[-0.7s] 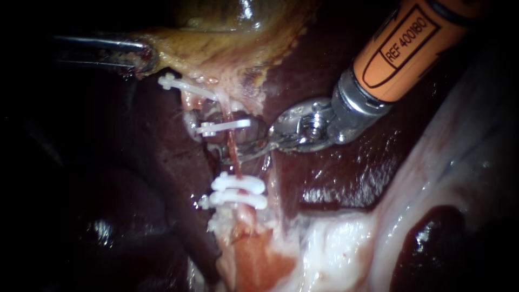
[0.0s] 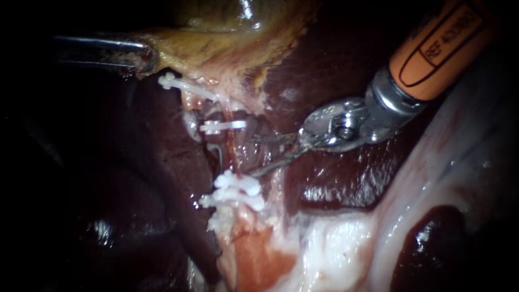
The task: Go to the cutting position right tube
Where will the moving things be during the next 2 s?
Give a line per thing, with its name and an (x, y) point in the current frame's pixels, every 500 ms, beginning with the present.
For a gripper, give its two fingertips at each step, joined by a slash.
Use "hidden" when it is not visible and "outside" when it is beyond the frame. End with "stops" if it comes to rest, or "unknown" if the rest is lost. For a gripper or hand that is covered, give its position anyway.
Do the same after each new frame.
thin red tube with white clips: (233, 159) (235, 159) (235, 160) (228, 161) (220, 162)
right gripper: (254, 140)/(245, 178) (253, 124)/(251, 164) (216, 137)/(210, 173) (181, 144)/(177, 183) (169, 145)/(166, 186)

